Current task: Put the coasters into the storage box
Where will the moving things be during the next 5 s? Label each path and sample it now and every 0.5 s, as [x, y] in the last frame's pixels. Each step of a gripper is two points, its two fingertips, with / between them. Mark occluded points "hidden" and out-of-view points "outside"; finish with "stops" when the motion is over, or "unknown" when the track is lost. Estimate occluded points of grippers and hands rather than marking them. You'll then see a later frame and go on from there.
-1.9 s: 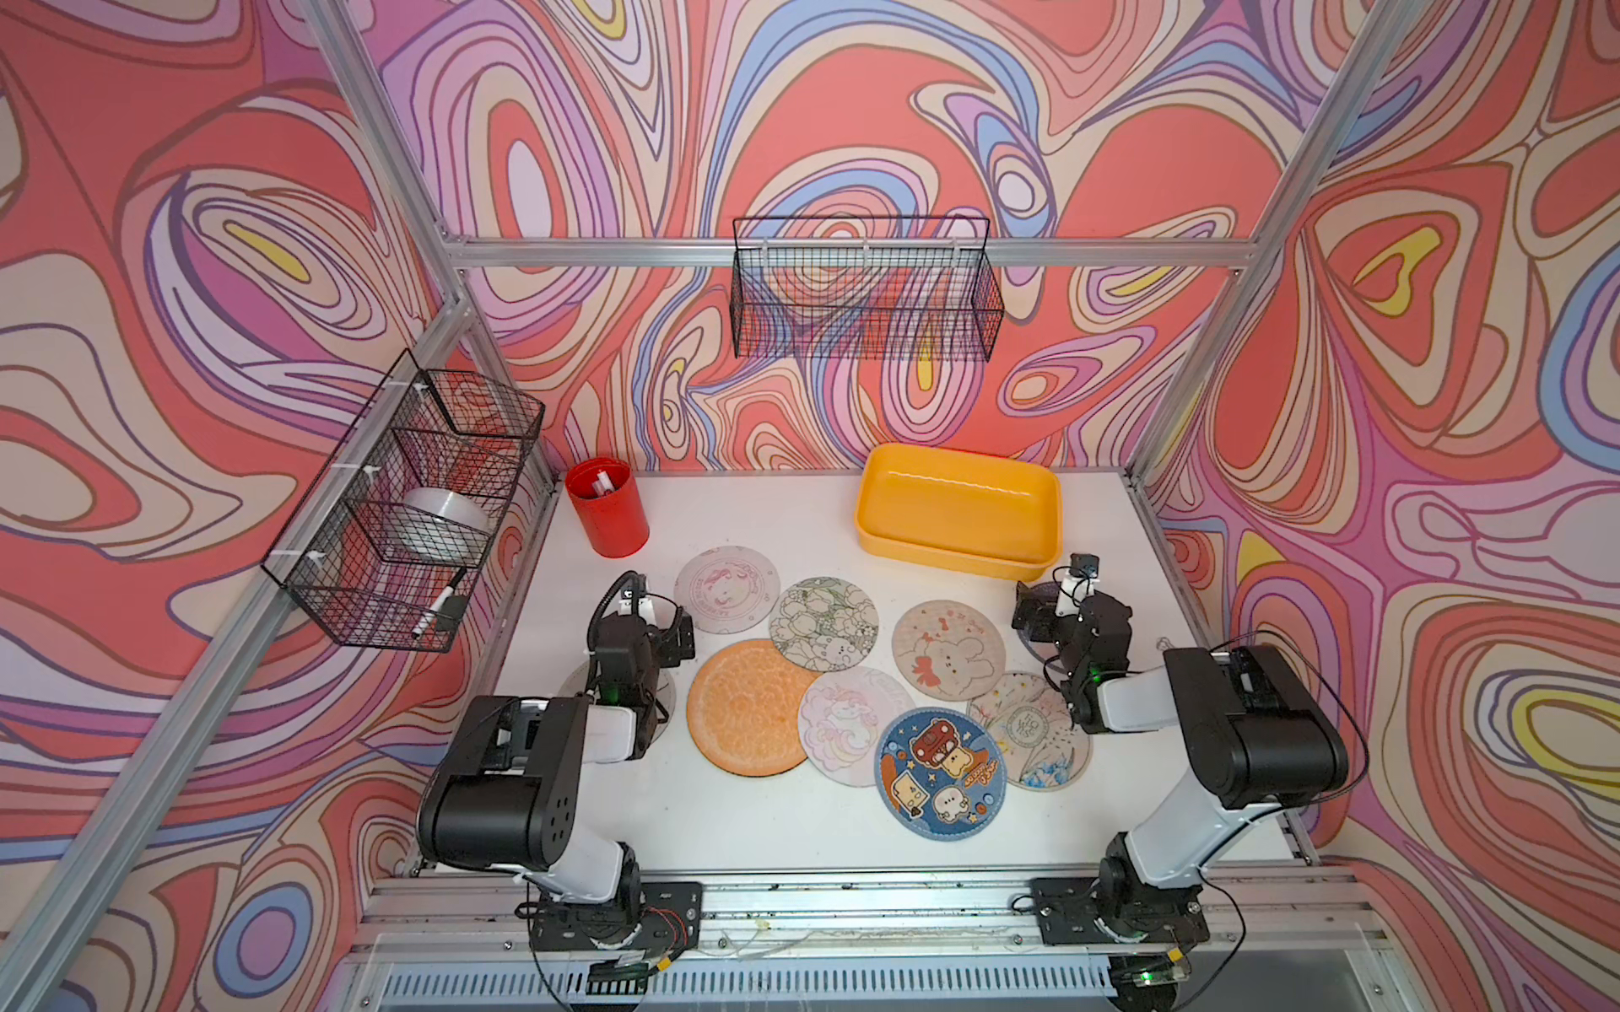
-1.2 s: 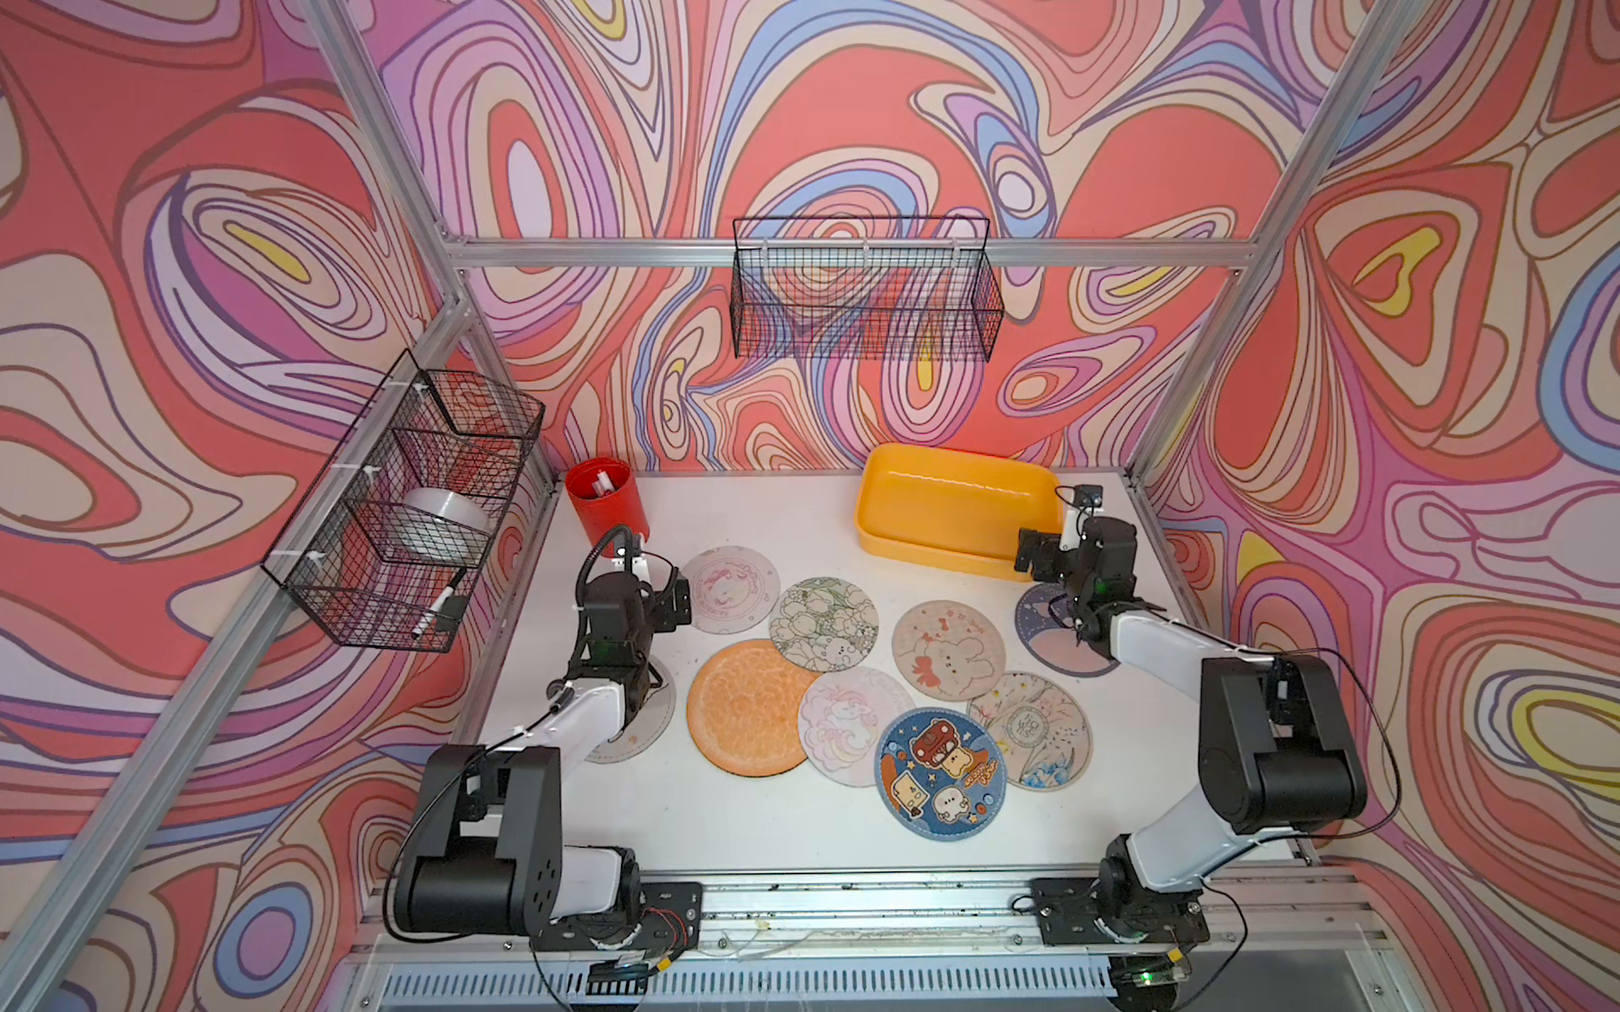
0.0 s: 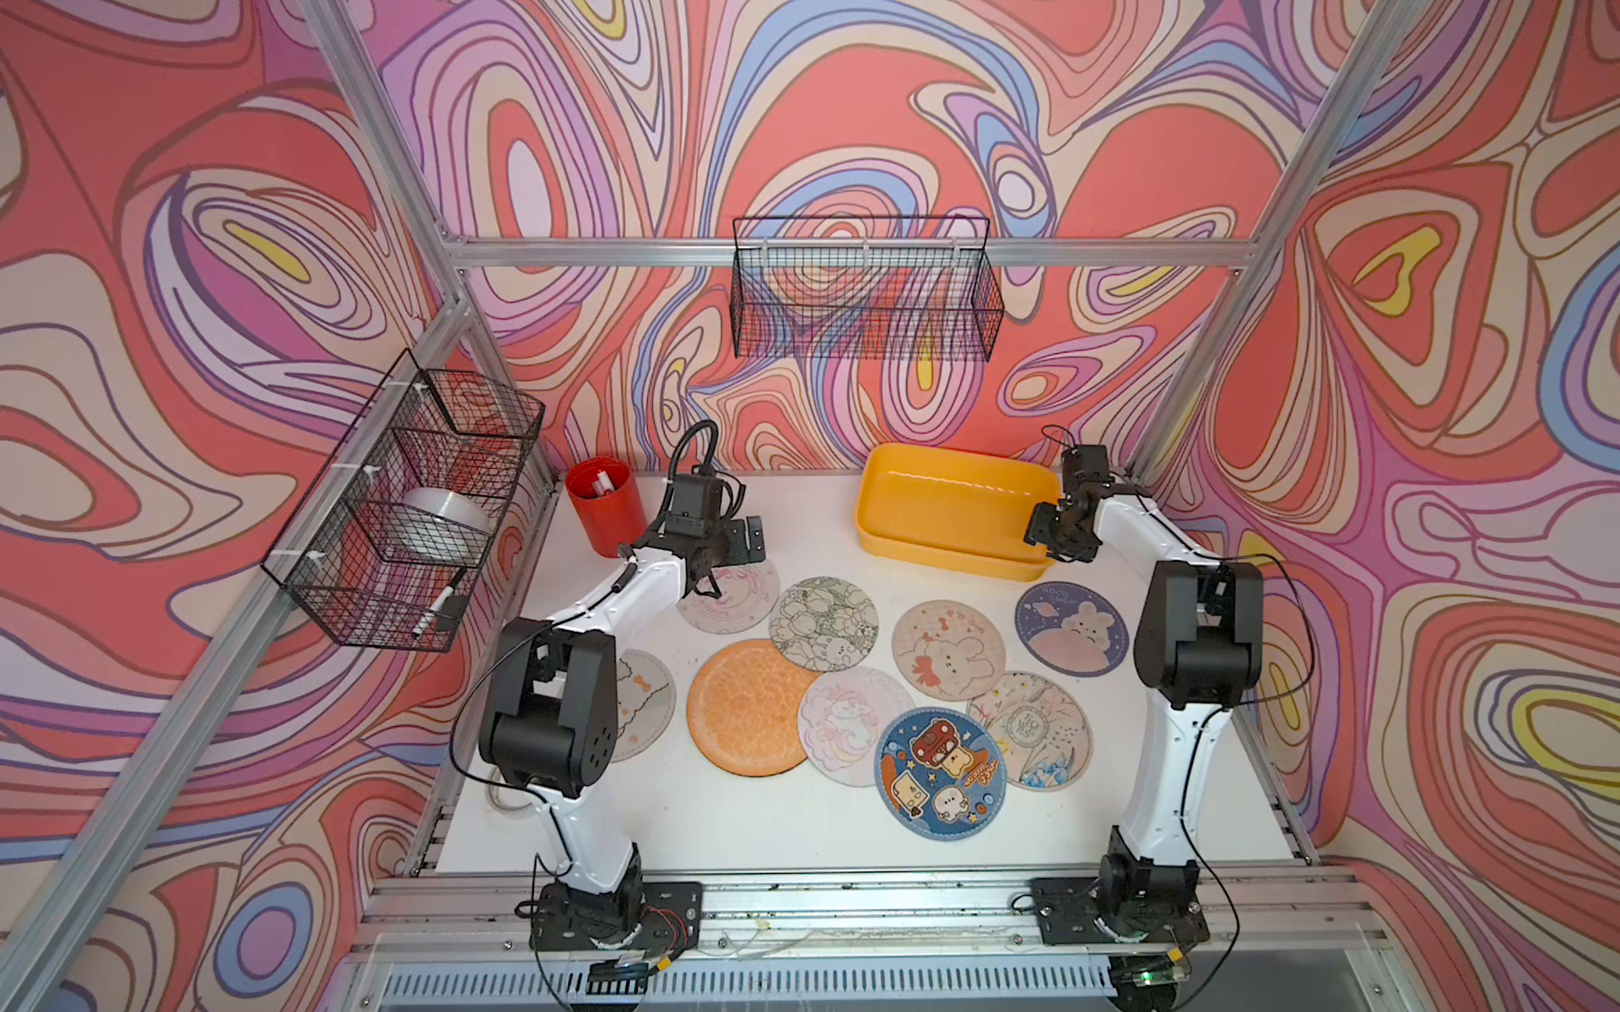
yellow storage box: [957, 511] [947, 511] [935, 512] [912, 513] [884, 511] stops
robot's left gripper: [702, 541]/[759, 535] [707, 542]/[762, 535] [708, 548]/[763, 539] [708, 550]/[763, 541] [710, 552]/[765, 543] [717, 593]/[772, 583] [732, 625]/[783, 610] [757, 629]/[799, 618] [767, 627]/[805, 618] stops
robot's right gripper: [1031, 536]/[1067, 548] [1035, 543]/[1048, 547] [1031, 540]/[1036, 542] [1004, 539]/[1009, 540] [976, 532]/[980, 532] [956, 534]/[986, 542] [901, 543]/[932, 550] [860, 601]/[890, 602] [860, 621]/[892, 621] stops

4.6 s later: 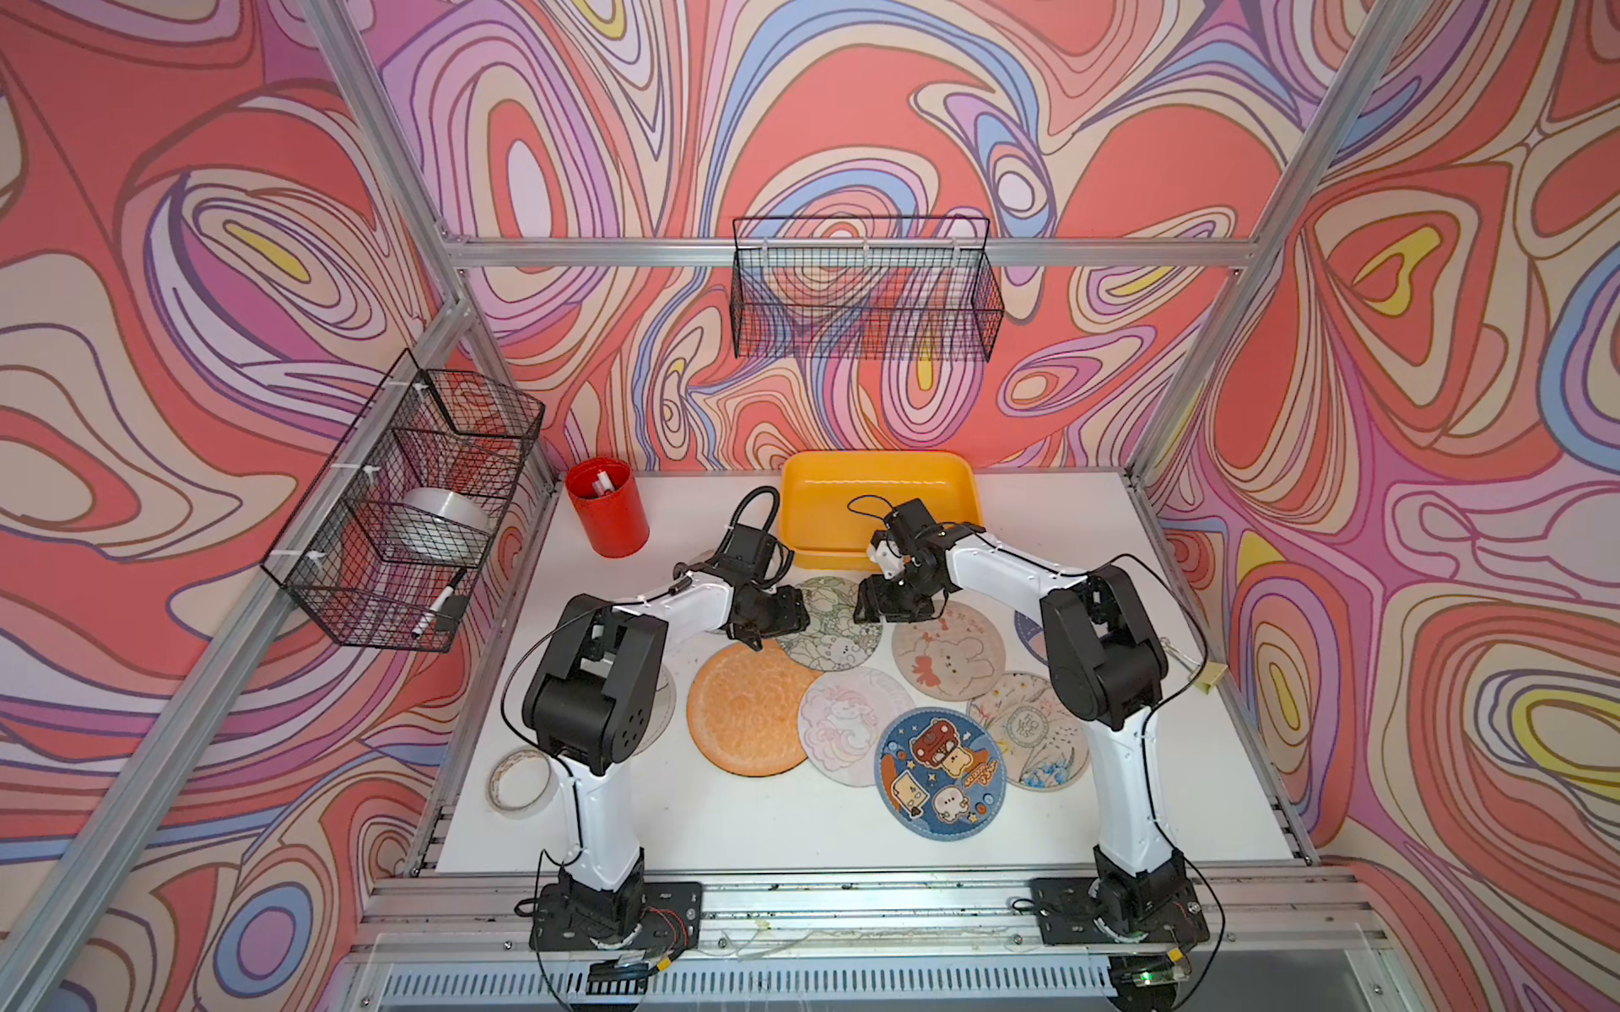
green floral coaster: [828, 622] [830, 622] [835, 618] [840, 615] [848, 595] [862, 550] [876, 506] [891, 524] stops
robot's left gripper: [776, 629]/[809, 622] [778, 629]/[810, 622] [780, 628]/[813, 621] [780, 627]/[819, 619] [770, 626]/[815, 615] [758, 628]/[807, 615] [753, 625]/[804, 611] [755, 619]/[806, 605] [766, 615]/[817, 601] [810, 616]/[862, 606] [825, 616]/[878, 608]
robot's right gripper: [855, 621]/[886, 621] [852, 620]/[880, 620] [859, 622]/[868, 622] [863, 621]/[866, 621] [864, 575]/[867, 575] [867, 493]/[869, 493] [896, 509]/[898, 510] [907, 530]/[934, 535] [924, 527]/[959, 533] [958, 595]/[1002, 610] [967, 619]/[1010, 639]

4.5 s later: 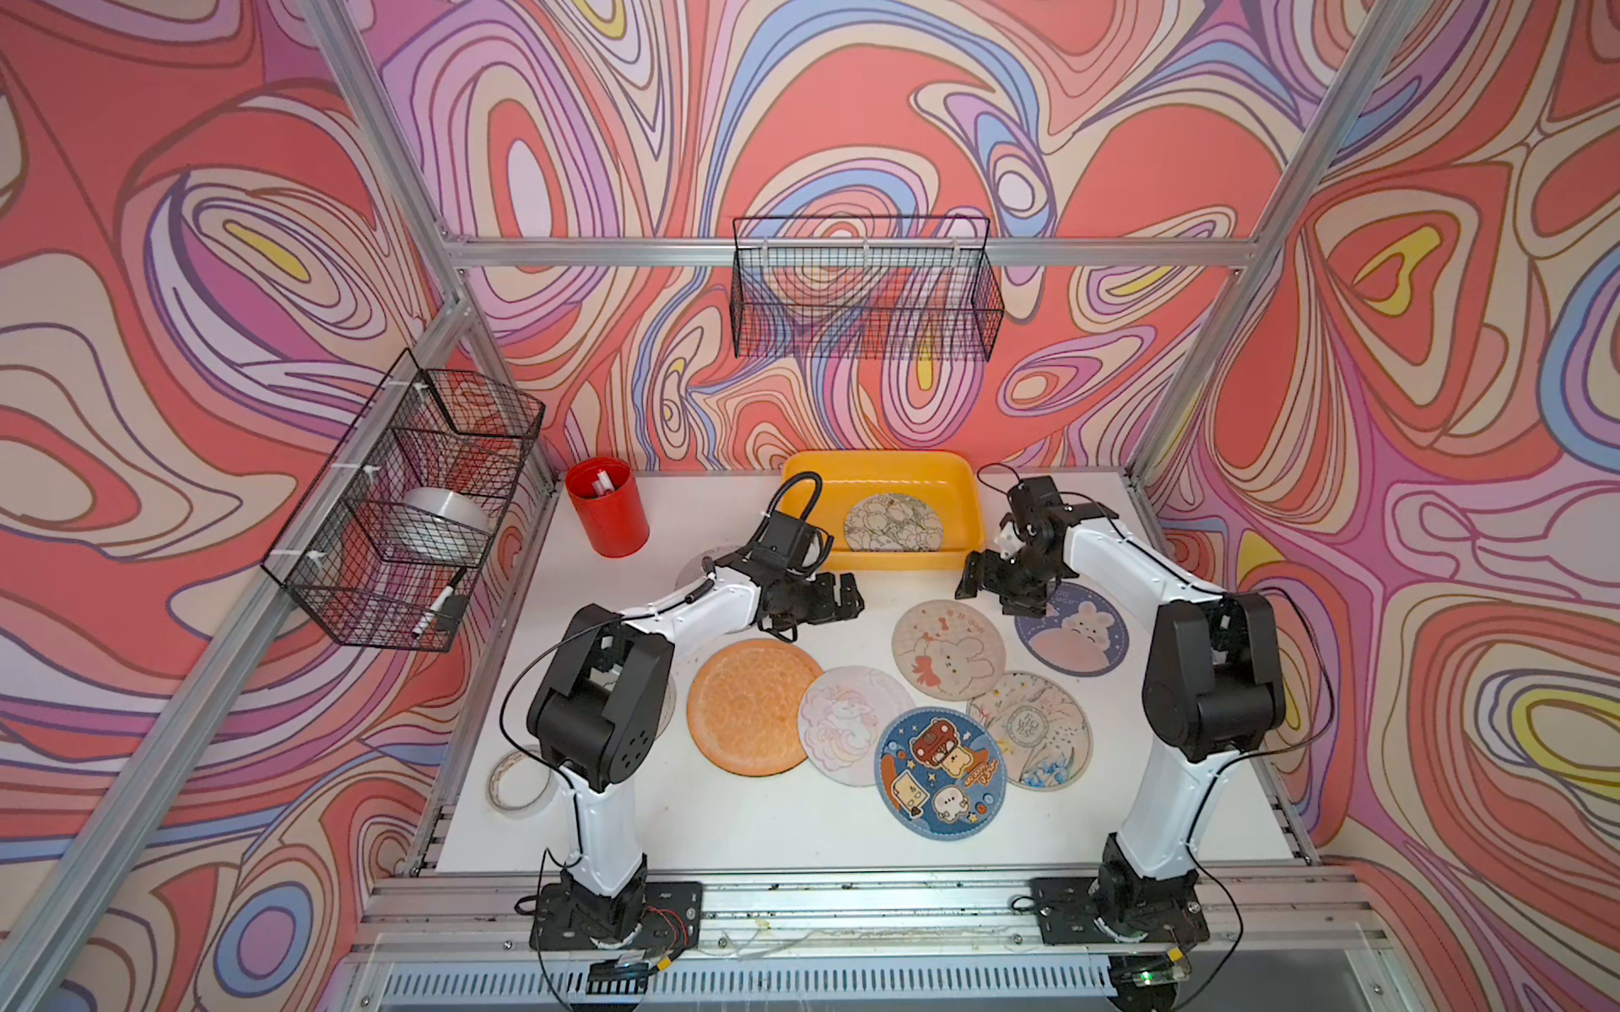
beige coaster with red pattern: [947, 648] [947, 648] [945, 647] [939, 645] [924, 639] [921, 638] [921, 638] [921, 638] [921, 638] [924, 575] [924, 493]
robot's left gripper: [810, 616]/[862, 606] [825, 616]/[878, 608] [828, 618]/[881, 611] [829, 621]/[882, 613] [838, 623]/[891, 617] [850, 628]/[900, 622] [865, 631]/[901, 628] [868, 632]/[900, 629] [862, 632]/[903, 629] [827, 636]/[874, 627] [813, 628]/[863, 618]
robot's right gripper: [958, 595]/[1003, 610] [967, 619]/[1010, 639] [966, 641]/[1011, 663] [948, 624]/[991, 651] [919, 611]/[964, 631] [944, 631]/[991, 645] [942, 632]/[979, 645] [946, 635]/[970, 644] [955, 636]/[957, 636] [946, 556]/[948, 557] [931, 487]/[932, 488]

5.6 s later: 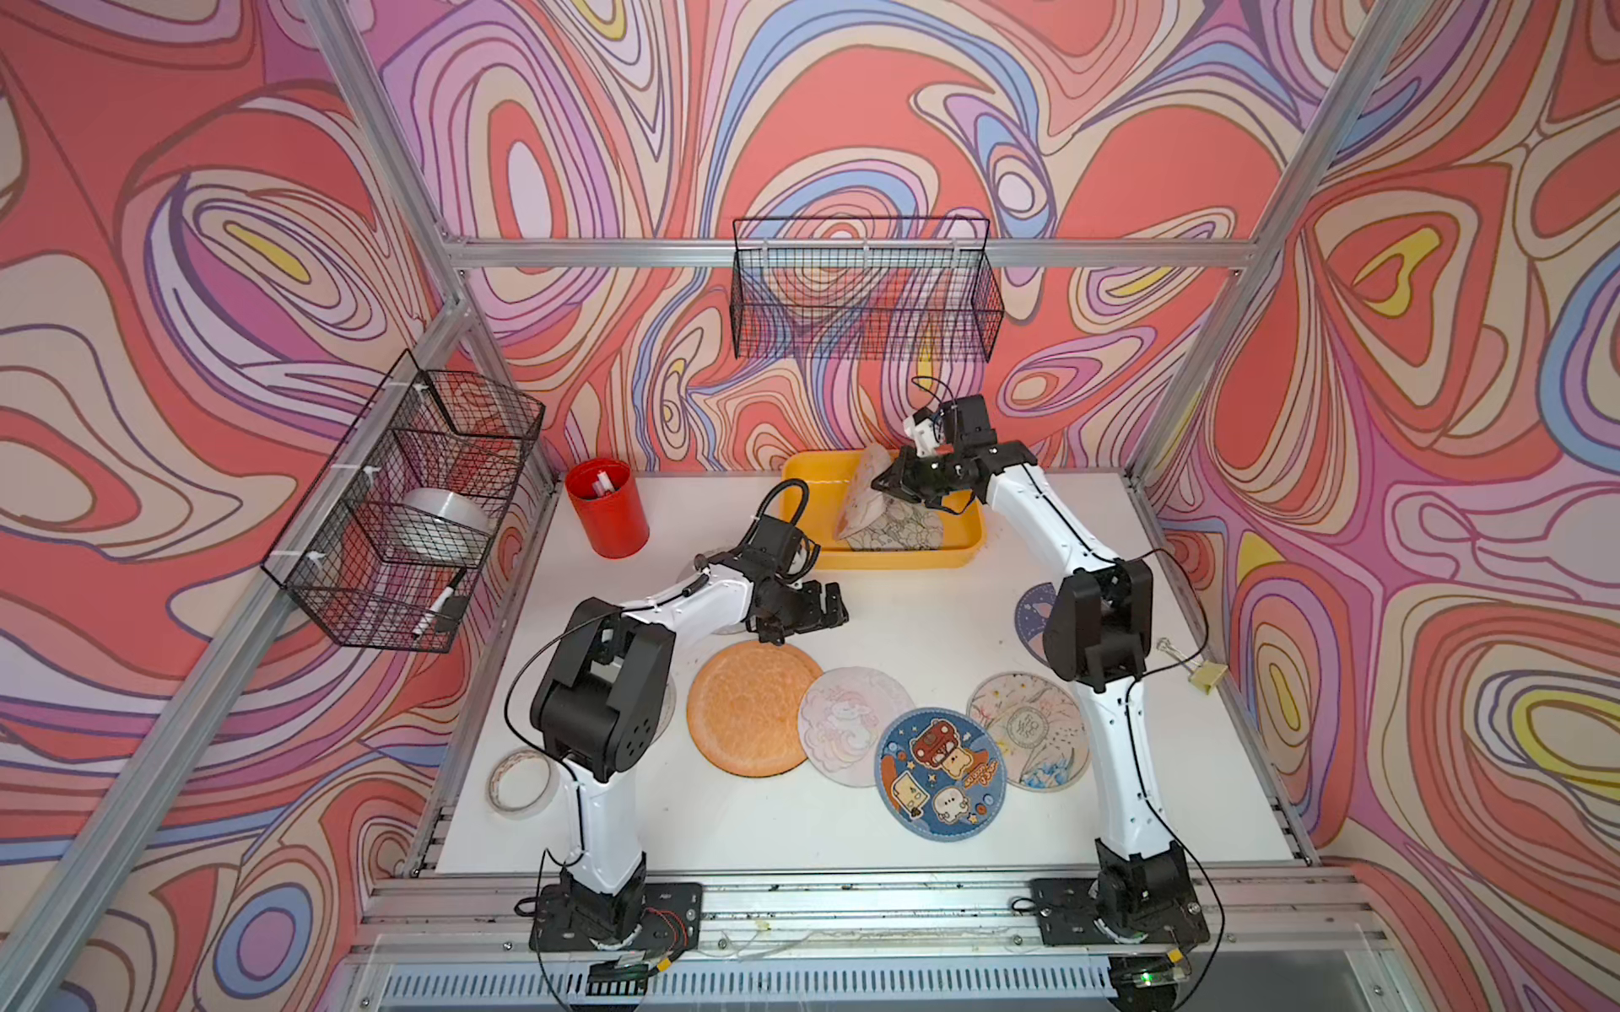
robot's left gripper: [796, 629]/[846, 618] [791, 626]/[842, 613] [776, 614]/[827, 601] [699, 571]/[752, 554] [679, 545]/[729, 530] [688, 561]/[737, 546] [712, 574]/[761, 559] [686, 590]/[737, 574] [682, 604]/[732, 587] [695, 603]/[736, 587] [702, 601]/[739, 586]
robot's right gripper: [876, 483]/[877, 484] [901, 509]/[917, 517] [907, 509]/[940, 522] [865, 536]/[904, 548] [854, 547]/[894, 559] [850, 550]/[892, 563] [841, 546]/[881, 558] [798, 581]/[840, 588] [774, 601]/[813, 605] [768, 602]/[801, 606] [773, 603]/[795, 606]

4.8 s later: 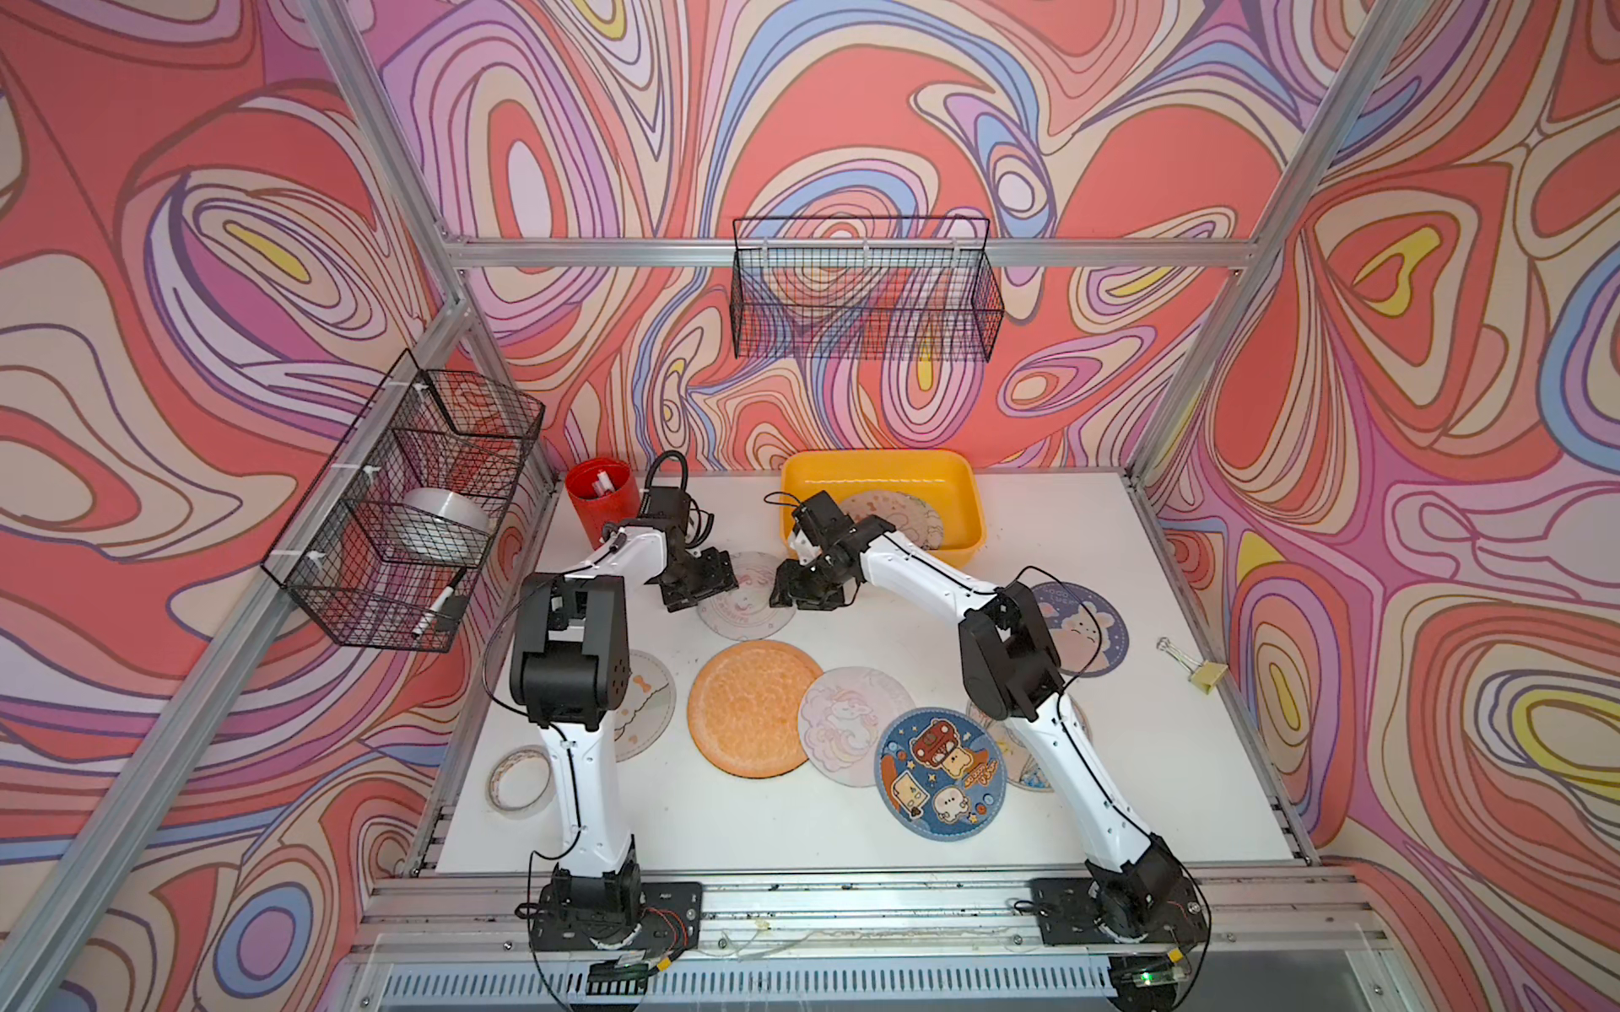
pale pink coaster: [744, 595] [748, 595] [742, 580] [726, 549] [787, 496] [830, 493] [849, 497] [851, 505] [843, 521] stops
robot's left gripper: [700, 602]/[738, 586] [709, 602]/[734, 591] [720, 595]/[722, 594] [724, 540]/[726, 540] [775, 496]/[777, 495] [824, 492]/[826, 492] [848, 491]/[850, 490] [815, 511]/[845, 503] [803, 503]/[850, 494] [808, 524]/[856, 515] [814, 548]/[862, 538]
robot's right gripper: [771, 603]/[797, 606] [775, 603]/[794, 606] [770, 605]/[799, 609] [793, 599]/[835, 604] [824, 585]/[867, 593] [859, 573]/[903, 583] [883, 569]/[927, 581] [896, 566]/[941, 579] [931, 558]/[980, 575] [1025, 563]/[1079, 589] [1085, 589]/[1137, 624]

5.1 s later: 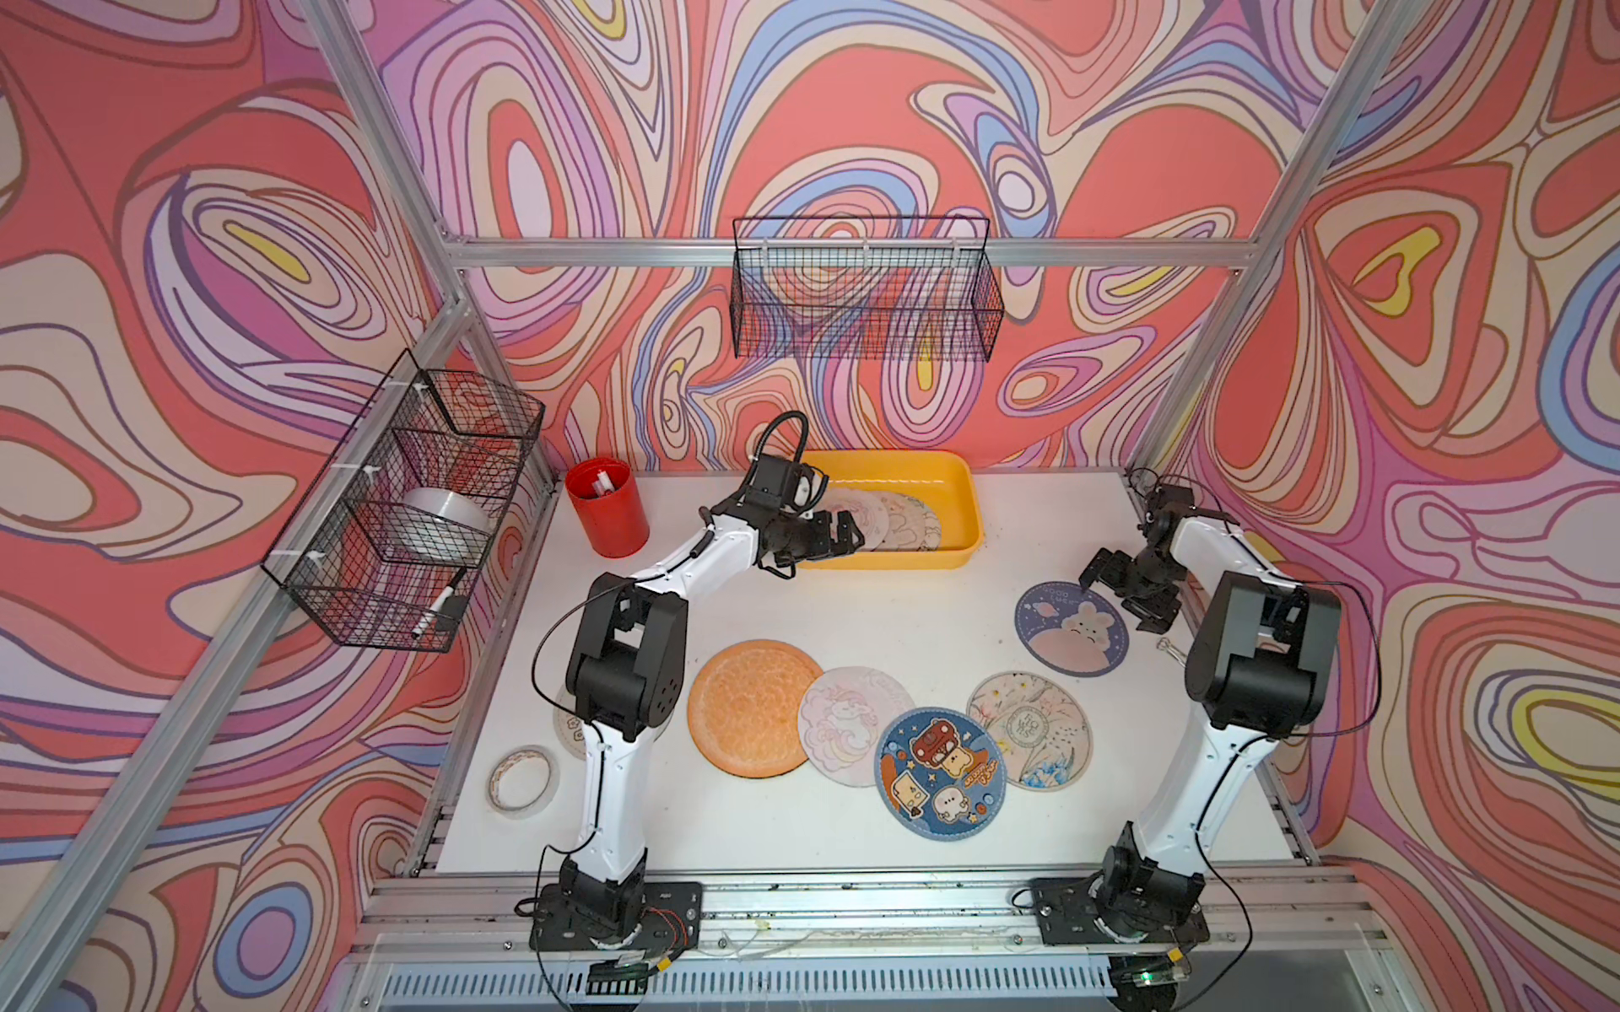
purple bunny coaster: [1071, 627] [1069, 627] [1060, 626] [1045, 622] [1045, 622] [1045, 622] [1022, 622] [1007, 622] stops
robot's left gripper: [816, 551]/[864, 541] [822, 569]/[869, 558] [822, 573]/[869, 562] [826, 573]/[873, 563] stops
robot's right gripper: [1085, 593]/[1137, 627] [1078, 611]/[1128, 648] [1052, 602]/[1099, 638] [1051, 618]/[1103, 650] [1062, 598]/[1115, 625] [1046, 588]/[1095, 615] [1002, 581]/[1049, 605] [985, 574]/[1031, 594] [1022, 607]/[1070, 634] [1022, 616]/[1053, 637] [1033, 624]/[1035, 625]

